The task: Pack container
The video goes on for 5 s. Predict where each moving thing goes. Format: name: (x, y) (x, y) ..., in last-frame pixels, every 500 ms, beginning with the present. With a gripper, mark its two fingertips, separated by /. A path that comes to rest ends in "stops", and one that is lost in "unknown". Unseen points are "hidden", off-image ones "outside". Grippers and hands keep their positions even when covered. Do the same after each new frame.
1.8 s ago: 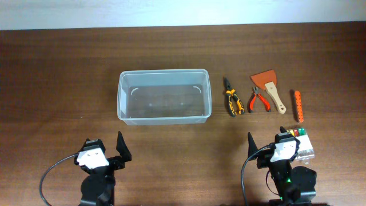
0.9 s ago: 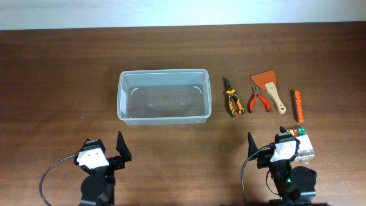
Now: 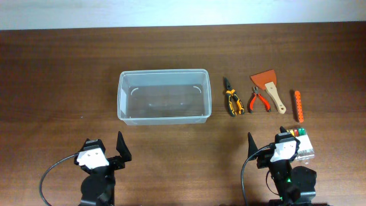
robot's right gripper: (250, 134)/(279, 128) (250, 134)/(279, 128) (250, 132)/(279, 126) (254, 106)/(284, 102) (239, 86)/(264, 87) (241, 97)/(254, 95) (234, 100)/(248, 94) (233, 105)/(247, 100) (240, 106)/(253, 102) (237, 107)/(254, 102) (241, 107)/(260, 102)

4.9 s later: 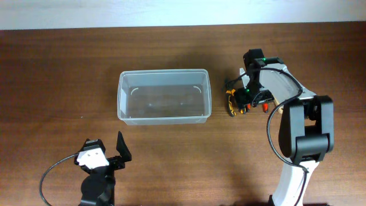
yellow and black pliers: (233, 99) (233, 99) (233, 99) (233, 99) (233, 99) (234, 98) (235, 95) (222, 81) (190, 84) (170, 100) (172, 109)
robot's right gripper: (241, 108)/(259, 103) (236, 100)/(250, 94) (233, 98)/(242, 93) (232, 97)/(241, 93) (237, 101)/(246, 97) (236, 103)/(245, 98) (240, 102)/(241, 102) (239, 67)/(240, 66) (182, 88)/(182, 86) (174, 92)/(174, 91) (175, 104)/(174, 103)

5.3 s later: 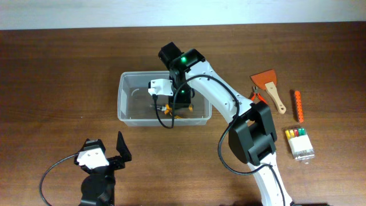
small red cutters: (257, 100) (257, 100) (257, 100) (257, 100) (257, 100) (257, 100) (257, 100) (258, 100) (259, 95) (250, 76) (204, 76)
robot's right gripper: (174, 108)/(173, 96) (177, 103)/(184, 85) (229, 65)/(245, 60) (245, 68)/(262, 67) (246, 88)/(257, 89) (248, 95)/(256, 97) (247, 99)/(255, 100) (248, 102)/(254, 104) (252, 105)/(253, 105) (243, 68)/(244, 68) (189, 74)/(190, 74)

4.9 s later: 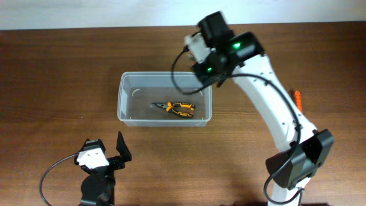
small red cutters: (209, 73) (182, 89) (168, 99) stops
robot's right gripper: (198, 73)/(198, 72) (170, 87)/(170, 87) (168, 100)/(169, 99) (163, 108)/(172, 93) (195, 83)/(213, 70) (274, 77)/(300, 74) (270, 94)/(292, 90) (268, 105)/(290, 100) (264, 105)/(284, 98) (263, 104)/(282, 97) (269, 98)/(272, 97)

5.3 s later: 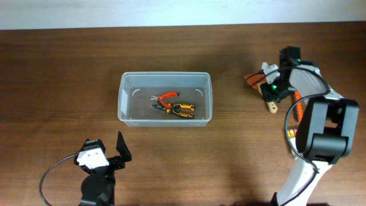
orange scraper with wooden handle: (262, 90) (224, 73) (178, 72) (165, 92) (163, 102) (158, 104) stops
robot's right gripper: (265, 98)/(268, 97) (234, 58)/(236, 57) (182, 82)/(184, 80) (173, 96)/(174, 93) (173, 105)/(174, 103) (169, 107)/(177, 90) (247, 72)/(273, 64) (296, 88)/(322, 90) (290, 100)/(313, 102) (285, 109)/(305, 110) (290, 110)/(300, 111)

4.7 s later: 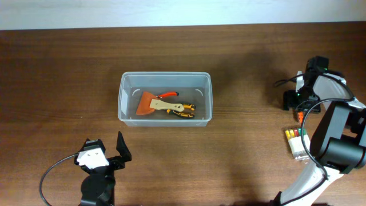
orange bit holder strip: (299, 106) (297, 106) (285, 100) (248, 83) (212, 66) (198, 79) (184, 93) (173, 103) stops
robot's right gripper: (285, 109)/(304, 111) (292, 109)/(296, 110) (292, 110)/(293, 111) (279, 76)/(281, 76) (207, 71)/(208, 70) (178, 84)/(178, 83) (178, 96)/(179, 94) (175, 103)/(184, 91) (237, 81)/(263, 74) (279, 107)/(308, 109) (284, 136)/(312, 143)

